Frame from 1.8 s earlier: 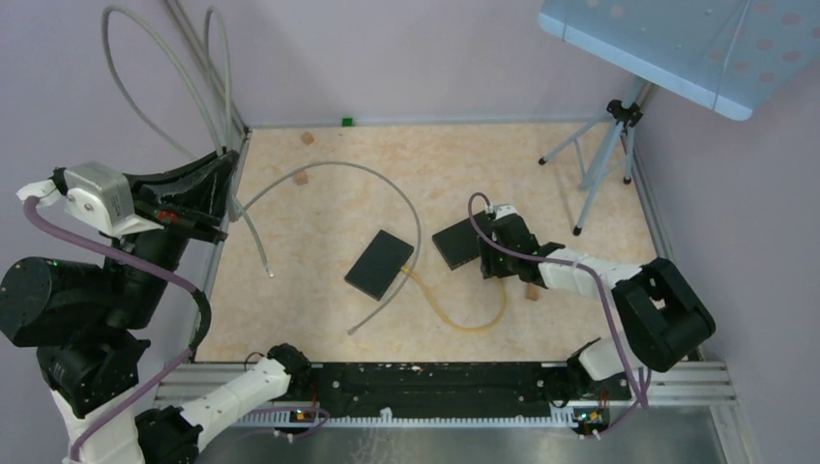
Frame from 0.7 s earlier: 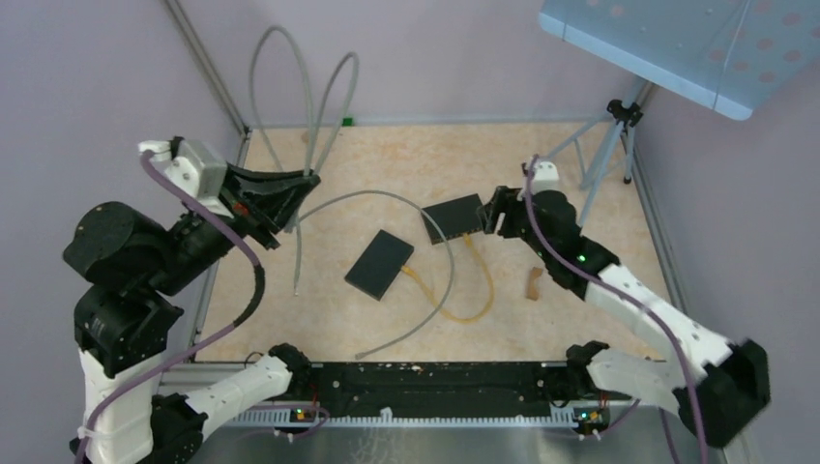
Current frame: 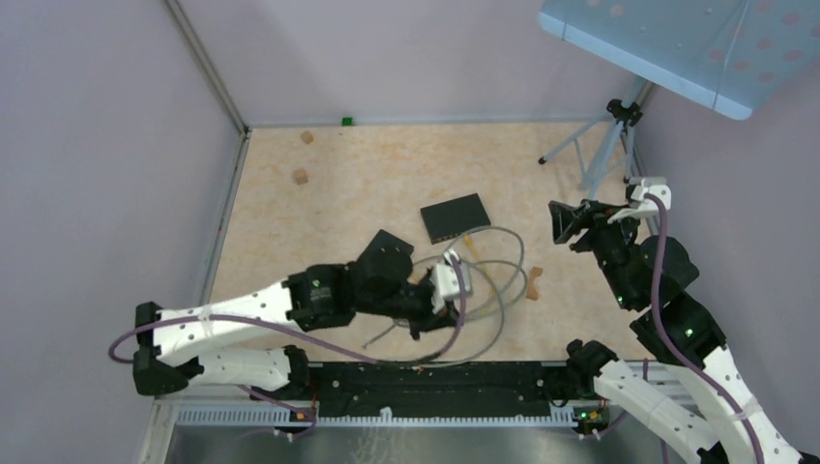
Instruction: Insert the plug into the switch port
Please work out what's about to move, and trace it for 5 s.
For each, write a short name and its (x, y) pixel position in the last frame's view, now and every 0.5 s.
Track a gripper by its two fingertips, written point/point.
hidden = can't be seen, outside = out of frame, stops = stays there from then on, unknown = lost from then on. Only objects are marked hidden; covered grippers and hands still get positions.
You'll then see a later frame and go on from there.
grey network cable with plugs: (471, 292) (489, 344) (482, 346) (479, 346) (468, 325) (477, 301) (497, 278) (511, 252) (516, 244) (493, 258) (469, 291)
small wooden arch block: (533, 283) (533, 283) (533, 283) (533, 283) (533, 283) (537, 282) (547, 279) (561, 275) stops
robot's left gripper: (462, 322)/(462, 322) (438, 324)/(460, 360) (365, 312)/(399, 312) (353, 307)/(385, 301) (352, 305)/(383, 299) (353, 300)/(384, 297) (385, 282)/(413, 295) (405, 267)/(434, 294) (420, 273)/(438, 318) (445, 300)/(449, 356) (447, 276)/(449, 334)
robot's right gripper: (551, 201)/(580, 199) (513, 218)/(539, 208) (447, 339)/(454, 314) (422, 369)/(429, 350) (416, 370)/(421, 363) (434, 349)/(435, 347) (466, 297)/(467, 296) (475, 283)/(477, 282) (496, 285)/(497, 283) (488, 317)/(488, 315) (489, 355)/(489, 353)

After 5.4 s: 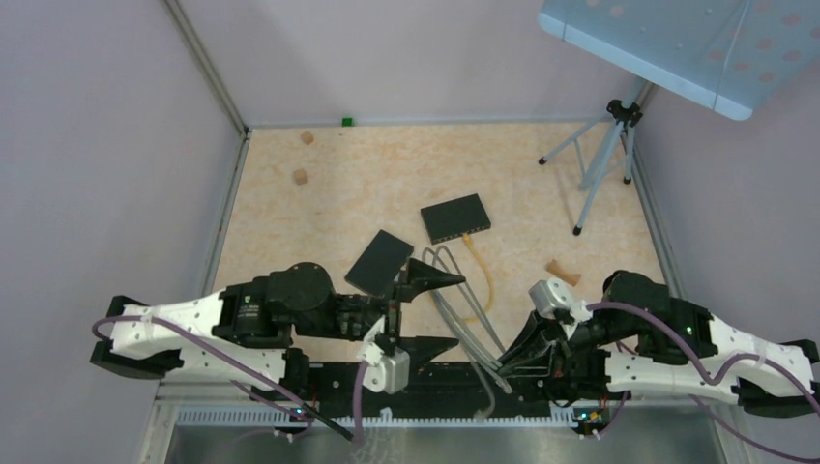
grey network cable with plugs: (463, 320) (448, 336) (452, 338) (462, 336) (467, 303) (468, 283) (463, 302) (463, 308) (455, 312) stops
robot's left gripper: (464, 282)/(458, 339) (470, 305)/(454, 356) (469, 320)/(462, 340) (462, 283)/(464, 303) (486, 244)/(495, 257) (456, 237)/(469, 238) (432, 276)/(445, 272) (412, 279)/(425, 274) (398, 293)/(412, 288) stops
robot's right gripper: (489, 371)/(488, 369) (489, 377)/(488, 374) (488, 377)/(487, 375) (508, 327)/(508, 306) (529, 272)/(540, 255) (533, 255)/(554, 250) (526, 278)/(546, 280) (514, 274)/(536, 277) (505, 286)/(522, 287) (489, 280)/(505, 279) (478, 276)/(489, 274)

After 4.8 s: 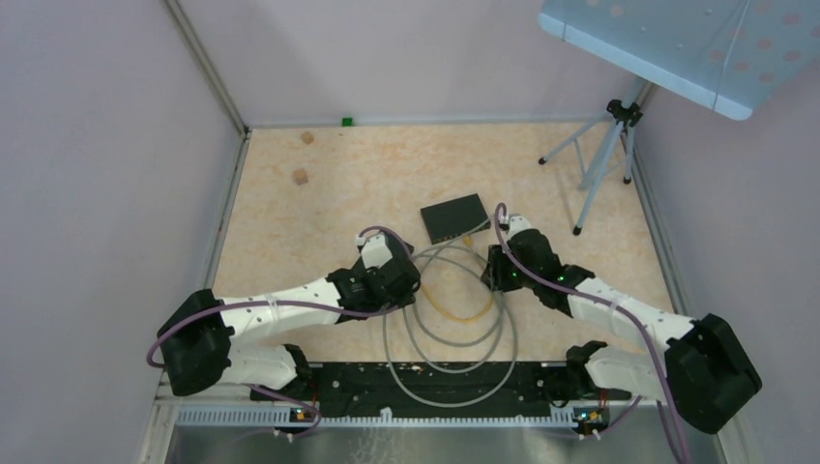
grey network cable with plugs: (452, 315) (450, 316) (448, 311) (454, 307) (460, 303) (463, 305) (463, 306) (466, 308) (471, 311) (476, 298) (455, 312)
robot's left gripper: (396, 297)/(410, 292) (397, 297)/(411, 292) (403, 285)/(417, 282) (407, 291)/(420, 293) (401, 250)/(437, 263) (422, 235)/(452, 256) (420, 247)/(442, 274) (431, 251)/(445, 268) (449, 270)/(449, 270) (449, 246)/(449, 246) (365, 282)/(399, 279)
robot's right gripper: (483, 277)/(494, 275) (480, 273)/(482, 272) (482, 240)/(483, 239) (492, 233)/(493, 232) (512, 225)/(513, 224) (519, 230)/(521, 229) (514, 233)/(515, 232) (513, 234)/(514, 233) (515, 233)/(516, 232) (515, 234)/(517, 233) (501, 230)/(502, 229)

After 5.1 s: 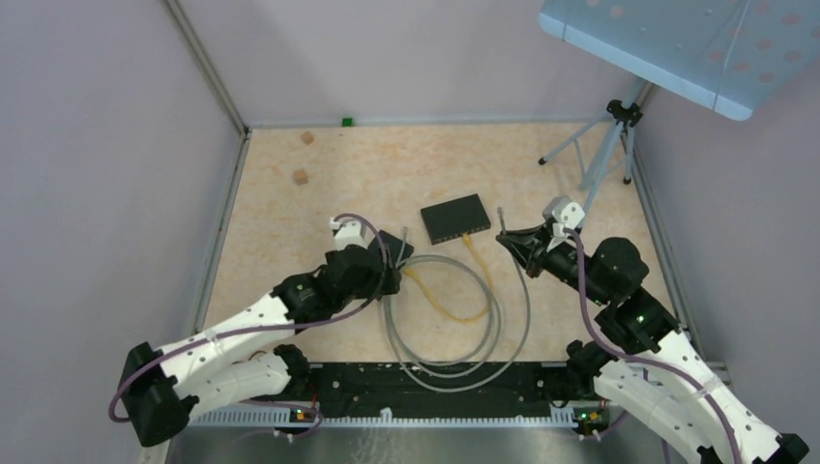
robot's left gripper: (363, 278)/(398, 275) (376, 204)/(407, 230) (439, 205)/(452, 255) (466, 208)/(473, 259) (497, 218)/(500, 263) (496, 207)/(503, 255) (495, 216)/(499, 234) (492, 218)/(495, 232) (490, 219)/(493, 233) (486, 233)/(486, 233) (461, 262)/(461, 262)
robot's right gripper: (498, 233)/(500, 231) (487, 250)/(488, 248) (482, 248)/(483, 246) (484, 225)/(484, 224) (480, 226)/(481, 224) (482, 226)/(483, 224) (483, 225)/(484, 223) (484, 226)/(485, 224) (484, 229)/(485, 227) (481, 239)/(485, 228) (472, 270)/(473, 253)

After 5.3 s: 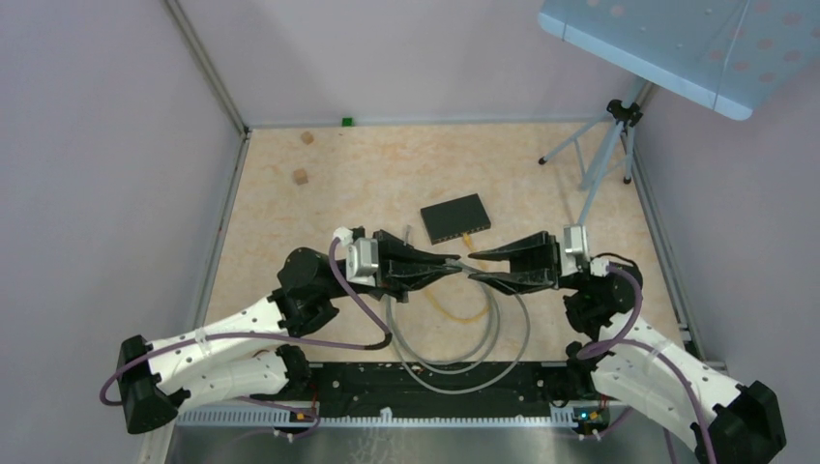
grey network cable with plugs: (450, 318) (450, 319) (450, 319) (450, 319) (447, 319) (445, 317) (443, 310) (439, 304) stops
robot's left gripper: (460, 263)/(460, 263) (467, 266)/(467, 266) (468, 267)/(468, 267) (468, 265)/(468, 267) (438, 214)/(458, 247) (437, 192)/(458, 210) (431, 177)/(451, 190) (428, 182)/(444, 189) (441, 195)/(453, 202) (439, 197)/(452, 205) (446, 190)/(460, 197)
robot's right gripper: (470, 271)/(470, 254) (469, 272)/(468, 257) (467, 269)/(466, 260) (465, 267)/(465, 265) (486, 225)/(487, 224) (505, 246)/(506, 246) (504, 231)/(505, 231) (498, 233)/(499, 234) (487, 220)/(488, 221) (499, 239)/(500, 239) (486, 248)/(488, 248)

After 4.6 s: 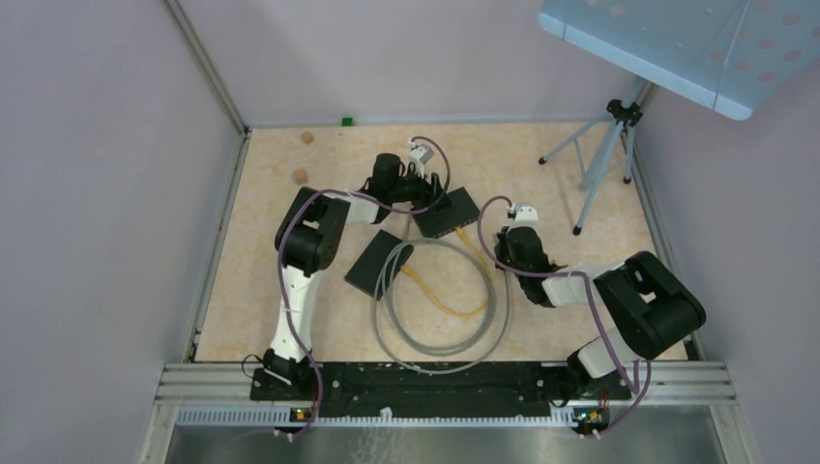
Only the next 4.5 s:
robot's left gripper: (440, 195)/(454, 203) (448, 190)/(461, 196) (451, 192)/(463, 198) (452, 194)/(462, 200) (451, 193)/(461, 199) (453, 195)/(463, 201) (455, 195)/(462, 201) (455, 194)/(462, 202) (456, 196)/(462, 208) (461, 202)/(468, 215)
robot's right gripper: (497, 247)/(498, 247) (483, 245)/(485, 245) (480, 236)/(481, 235) (479, 233)/(480, 233) (477, 232)/(478, 232) (476, 232)/(477, 231) (476, 231)/(477, 231) (475, 227)/(476, 227) (476, 228)/(477, 228) (481, 238)/(483, 237)

